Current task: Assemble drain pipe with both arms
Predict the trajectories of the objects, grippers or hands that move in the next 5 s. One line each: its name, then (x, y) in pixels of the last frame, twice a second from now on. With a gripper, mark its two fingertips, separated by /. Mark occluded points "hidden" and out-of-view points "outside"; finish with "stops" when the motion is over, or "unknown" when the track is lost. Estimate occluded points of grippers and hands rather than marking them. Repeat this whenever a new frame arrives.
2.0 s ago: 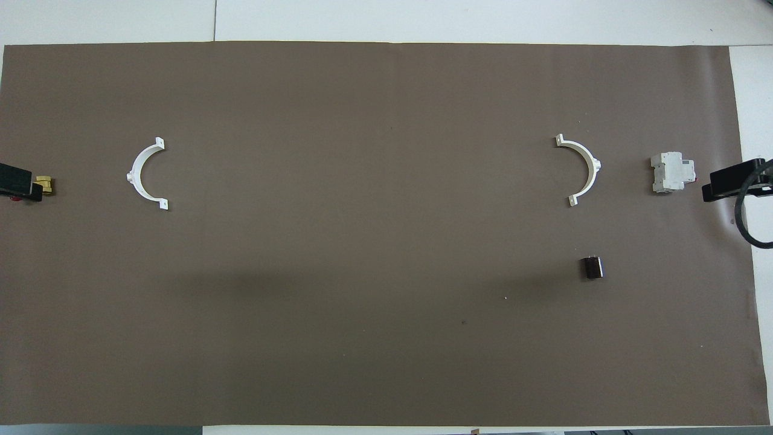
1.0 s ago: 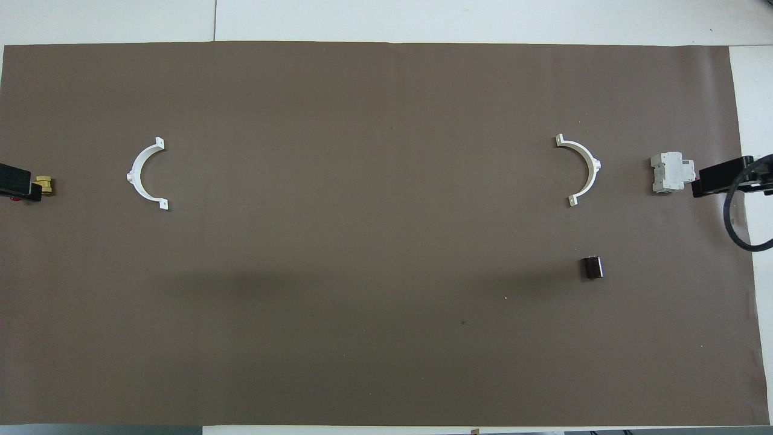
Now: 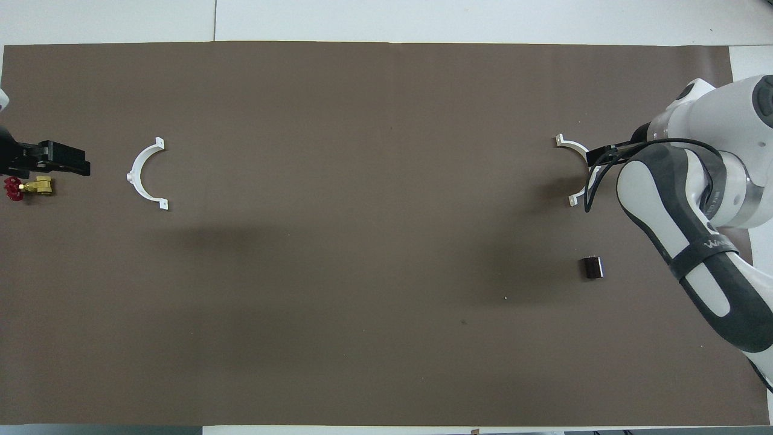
white half-ring pipe clamp: (146, 174) (146, 174) (146, 174) (146, 174) (146, 173) (141, 166) (155, 153) (222, 157) (288, 170) (329, 186) (340, 196)
white half-ring pipe clamp: (580, 169) (580, 169) (579, 169) (569, 167) (486, 155) (396, 184) (382, 197) stops
robot's left gripper: (82, 167)/(25, 170) (124, 157)/(75, 160) (137, 165)/(92, 169) (146, 171)/(106, 175) (135, 173)/(124, 174) (126, 166)/(116, 166) (136, 150)/(126, 149) (222, 155)/(212, 155) (289, 169)/(279, 169) (323, 185)/(313, 185) (330, 194)/(320, 194)
robot's right gripper: (635, 155)/(591, 162) (614, 162)/(583, 168) (604, 161)/(582, 167) (592, 163)/(583, 165) (482, 150)/(473, 151) (411, 178)/(401, 180) (399, 191)/(390, 193) (402, 191)/(385, 194) (485, 148)/(441, 155) (625, 155)/(568, 158) (723, 191)/(654, 190)

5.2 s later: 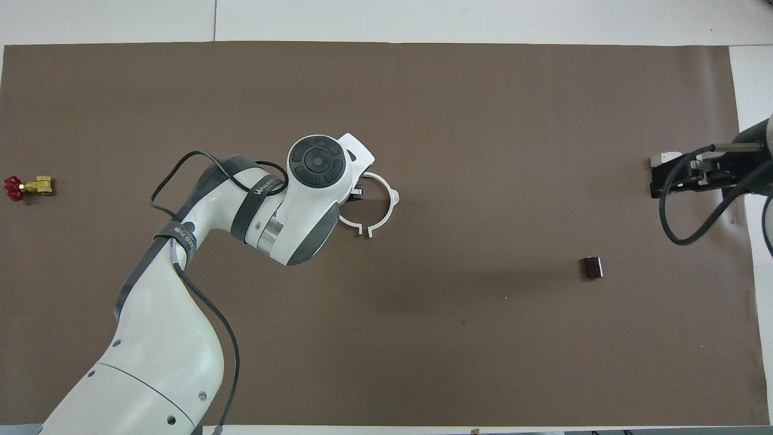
robot's left gripper: (332, 196)/(323, 196) (337, 201)/(327, 201) (337, 199)/(328, 199) (337, 198)/(328, 198) (340, 198)/(326, 198) (346, 189)/(304, 190) (262, 178)/(214, 187) (177, 174)/(124, 182) (89, 180)/(31, 186) (41, 173)/outside (41, 182)/outside
robot's right gripper: (724, 192)/(656, 190) (717, 195)/(650, 195) (717, 190)/(650, 191) (736, 189)/(669, 188) (746, 187)/(678, 185) stops

